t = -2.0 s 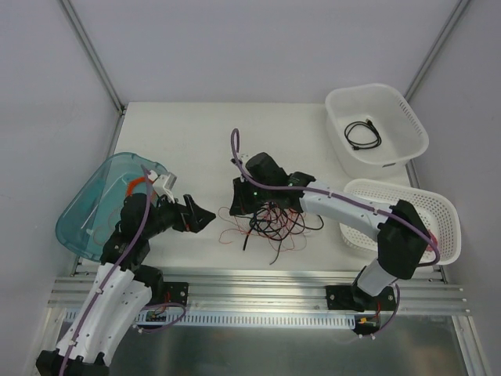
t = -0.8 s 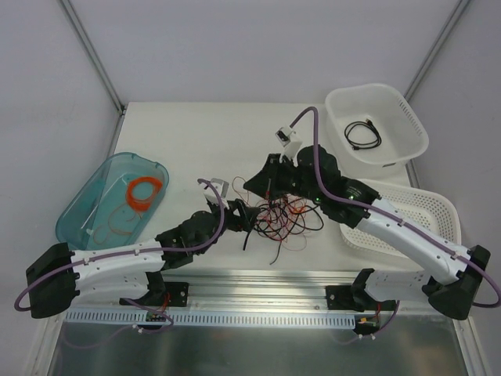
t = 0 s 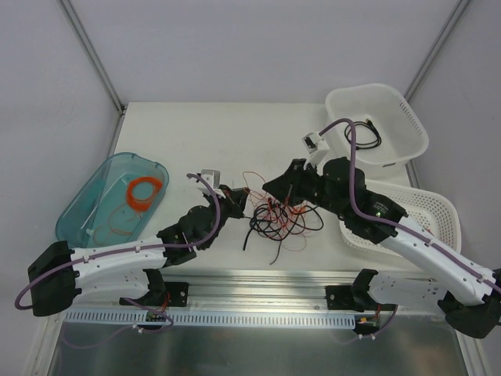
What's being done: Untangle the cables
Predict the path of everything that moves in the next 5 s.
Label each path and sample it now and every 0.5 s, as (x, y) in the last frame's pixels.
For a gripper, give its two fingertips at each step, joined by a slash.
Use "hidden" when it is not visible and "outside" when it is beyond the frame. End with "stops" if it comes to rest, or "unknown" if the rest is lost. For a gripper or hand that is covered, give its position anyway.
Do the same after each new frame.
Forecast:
thin orange wire: (265, 197) (250, 194) (226, 176) (209, 170) (193, 170) (185, 175) (170, 150) (130, 131) (96, 191) (109, 196) (114, 197)
robot's left gripper: (247, 187)/(248, 187) (234, 176)/(234, 176) (204, 151)/(205, 151) (191, 153)/(191, 153) (176, 157)/(177, 157) (174, 159)/(174, 159) (164, 129)/(164, 129) (104, 97)/(104, 97) (89, 160)/(90, 160) (99, 203)/(116, 190) (110, 193)/(136, 177)
robot's right gripper: (264, 185)/(264, 185) (265, 195)/(285, 188) (262, 217)/(282, 205) (260, 204)/(277, 193) (272, 152)/(296, 142) (257, 168)/(278, 154) (246, 197)/(263, 183) (270, 216)/(288, 201) (279, 230)/(296, 215) (287, 233)/(307, 220) (299, 222)/(322, 216)

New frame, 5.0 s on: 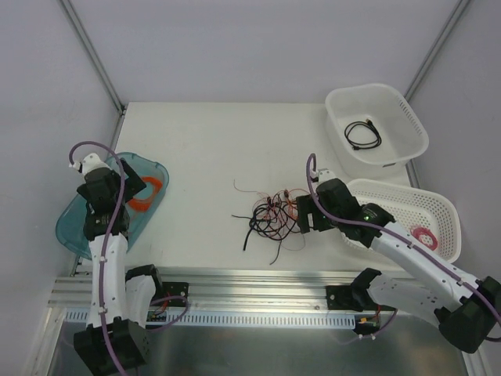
thin orange wire: (287, 209) (287, 209) (287, 209) (287, 196) (284, 156) (269, 175) (264, 179) (270, 179) (261, 179) (221, 151) (158, 129)
robot's left gripper: (111, 193)/(136, 176) (161, 180)/(187, 179) (166, 180)/(191, 180) (167, 181)/(193, 181) (173, 180)/(197, 182) (216, 189)/(234, 203) (246, 192)/(270, 203) (261, 191)/(272, 193) (253, 169)/(254, 169) (191, 116)/(192, 116) (104, 74)/(105, 74)
robot's right gripper: (299, 222)/(322, 216) (296, 201)/(309, 199) (285, 203)/(292, 202) (280, 173)/(280, 173) (290, 95)/(290, 95) (259, 136)/(259, 136) (255, 152)/(255, 152) (266, 150)/(266, 150) (296, 167)/(304, 166) (298, 206)/(320, 203) (296, 214)/(318, 210)

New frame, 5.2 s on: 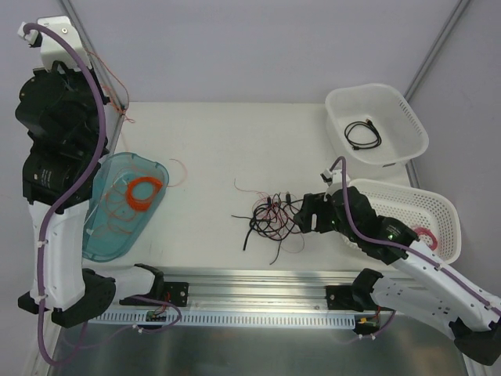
thin orange wire: (129, 124) (127, 149) (136, 190) (129, 199) (130, 201) (131, 203) (130, 204) (129, 204) (126, 204) (117, 200) (112, 205)
robot's left gripper: (75, 66)/(76, 66) (64, 93)/(65, 92) (85, 152)/(86, 152) (81, 176)/(82, 176) (85, 193)/(109, 172) (138, 205)/(160, 185) (162, 224)/(174, 205) (158, 217)/(162, 207) (162, 203)/(162, 202) (118, 172)/(118, 171) (94, 211)/(111, 190)
robot's right gripper: (295, 217)/(316, 212) (291, 220)/(312, 214) (291, 225)/(311, 219) (289, 229)/(309, 222) (290, 230)/(310, 223) (290, 232)/(309, 225) (291, 235)/(312, 227) (293, 238)/(314, 229) (294, 239)/(315, 229) (297, 236)/(317, 226) (299, 235)/(321, 226)

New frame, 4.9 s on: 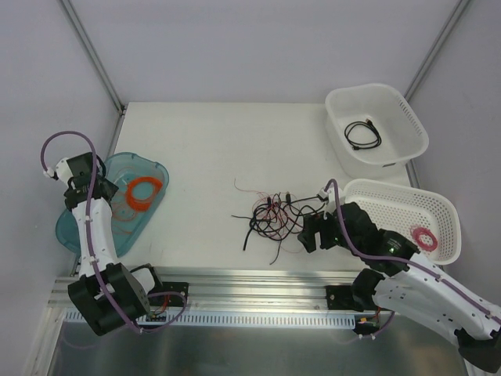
thin pink wire: (279, 219) (279, 219) (279, 219) (272, 196) (264, 163) (269, 170) (270, 175) (275, 180) (269, 171) (257, 159) (247, 156)
black cable bundle: (280, 219) (280, 219) (280, 219) (280, 219) (280, 219) (280, 219) (280, 219) (280, 219) (277, 216) (258, 207) (242, 209)
robot's left gripper: (97, 205)/(107, 192) (128, 185)/(154, 171) (185, 195)/(208, 198) (185, 192)/(208, 195) (182, 191)/(206, 195) (189, 190)/(211, 195) (238, 197)/(259, 204) (264, 194)/(267, 195) (257, 143)/(257, 143) (241, 107)/(242, 107) (237, 100)/(238, 100)
robot's right gripper: (299, 236)/(320, 227) (295, 227)/(317, 219) (291, 208)/(307, 203) (270, 166)/(270, 166) (270, 99)/(270, 99) (289, 142)/(289, 142) (288, 146)/(288, 146) (299, 155)/(299, 155) (304, 180)/(304, 180) (281, 190)/(281, 190) (273, 186)/(273, 186)

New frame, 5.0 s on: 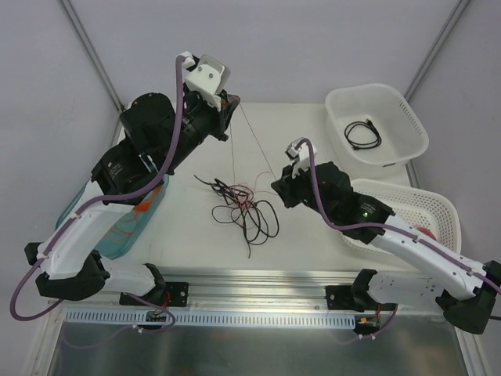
thin pink wire: (247, 155) (245, 169) (239, 166) (232, 164) (237, 167) (267, 145) (298, 124) (313, 126) (315, 147) (314, 171) (295, 220)
robot's left gripper: (238, 96)/(239, 97) (247, 133)/(248, 133) (239, 128)/(239, 128) (226, 121)/(227, 121) (197, 120)/(214, 119) (189, 141)/(218, 143) (223, 175)/(244, 186) (236, 205)/(255, 213) (216, 194)/(240, 196) (207, 180)/(233, 185) (192, 169)/(220, 180)
robot's right gripper: (273, 184)/(273, 184) (250, 214)/(263, 204) (223, 203)/(236, 193) (212, 189)/(219, 185) (222, 183)/(222, 183) (255, 126)/(255, 126) (295, 85)/(295, 85) (328, 72)/(328, 72) (402, 83)/(402, 83) (332, 148)/(332, 148) (314, 217)/(331, 214)

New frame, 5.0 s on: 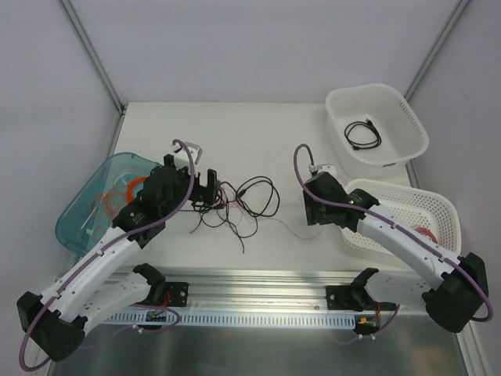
thin pink wire: (294, 223) (289, 219) (284, 219) (287, 221) (295, 223) (298, 229) (299, 231) (302, 228) (315, 222) (331, 226) (330, 236)
robot's left gripper: (192, 171)/(220, 182) (183, 180)/(211, 186) (190, 188)/(216, 195) (190, 190)/(216, 197) (189, 190)/(215, 195) (187, 185)/(214, 190) stops
robot's right gripper: (312, 217)/(329, 214) (254, 206)/(269, 199) (239, 207)/(240, 206) (252, 185)/(252, 185) (303, 197)/(309, 197) (293, 210)/(319, 207) (293, 214)/(308, 212) (305, 206)/(305, 206) (370, 137)/(370, 137) (435, 171)/(435, 171) (373, 197)/(398, 211)

